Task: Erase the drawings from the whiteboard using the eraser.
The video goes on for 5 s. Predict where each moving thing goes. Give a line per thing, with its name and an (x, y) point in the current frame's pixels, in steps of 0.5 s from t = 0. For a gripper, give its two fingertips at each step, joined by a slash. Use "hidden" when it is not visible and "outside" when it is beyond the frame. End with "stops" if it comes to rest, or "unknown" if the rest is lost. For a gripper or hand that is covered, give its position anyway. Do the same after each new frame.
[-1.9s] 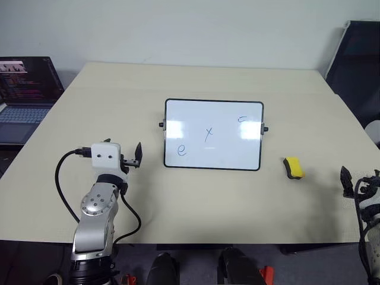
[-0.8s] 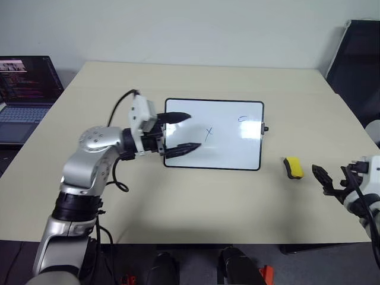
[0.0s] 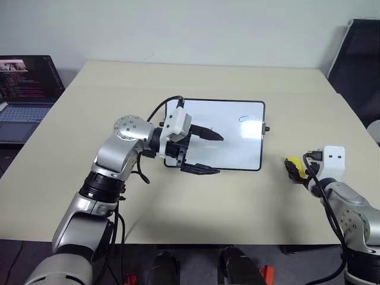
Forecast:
yellow and black eraser: (294, 168) (296, 167) (296, 166) (272, 142) (251, 121) (243, 124) (243, 126) (248, 125) (249, 121) (249, 144) (239, 157)
left gripper: (224, 140)/(220, 172) (222, 141)/(218, 173) (213, 142)/(214, 171) (201, 131)/(210, 158) (199, 125)/(210, 150) (198, 122)/(210, 148) (198, 125)/(210, 150) (199, 126)/(211, 151) (185, 125)/(199, 148) (155, 141)/(172, 157) (149, 142)/(167, 158)
right gripper: (285, 160)/(308, 154) (285, 162)/(301, 157) (286, 160)/(301, 156) (260, 139)/(276, 136) (242, 119)/(255, 114) (236, 125)/(248, 118) (235, 126)/(248, 120) (239, 125)/(252, 118) (238, 120)/(252, 115) (235, 140)/(251, 136) (224, 154)/(240, 150)

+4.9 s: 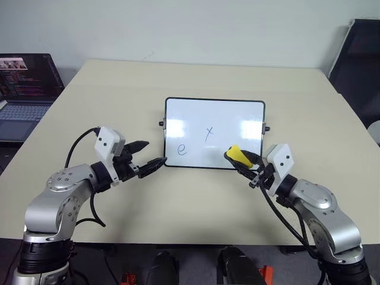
yellow and black eraser: (239, 157) (239, 154) (228, 148) (217, 142) (214, 140) (215, 139) (222, 138) (231, 143) (232, 158) (227, 166) (219, 165)
left gripper: (149, 142)/(167, 158) (148, 140)/(167, 156) (152, 140)/(169, 158) (155, 141)/(172, 160) (157, 143)/(173, 162) (163, 136)/(181, 158) (159, 138)/(180, 159) (145, 140)/(167, 156) (130, 152)/(148, 167) (122, 157)/(139, 175) (125, 154)/(141, 172)
right gripper: (224, 155)/(240, 150) (224, 152)/(240, 147) (217, 149)/(229, 141) (209, 146)/(218, 136) (207, 144)/(215, 134) (207, 142)/(216, 133) (211, 139)/(224, 131) (217, 141)/(232, 135) (217, 158)/(232, 149) (212, 168)/(226, 158) (205, 168)/(217, 157)

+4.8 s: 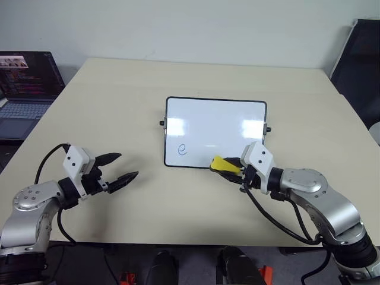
yellow and black eraser: (225, 166) (210, 164) (194, 162) (184, 150) (189, 145) (191, 156) (199, 144) (239, 141) (290, 160) (302, 163) (304, 167)
left gripper: (122, 154)/(138, 172) (130, 153)/(146, 171) (139, 152)/(154, 171) (143, 153)/(158, 173) (142, 161)/(157, 182) (147, 162)/(163, 185) (140, 148)/(157, 166) (166, 146)/(179, 171) (221, 140)/(225, 171) (242, 139)/(244, 170) (191, 133)/(206, 153)
right gripper: (210, 168)/(223, 158) (198, 167)/(208, 156) (187, 167)/(193, 155) (179, 156)/(183, 144) (183, 151)/(186, 137) (185, 162)/(186, 148) (194, 150)/(197, 137) (226, 140)/(241, 133) (280, 155)/(295, 152) (291, 158)/(308, 153) (287, 159)/(314, 156)

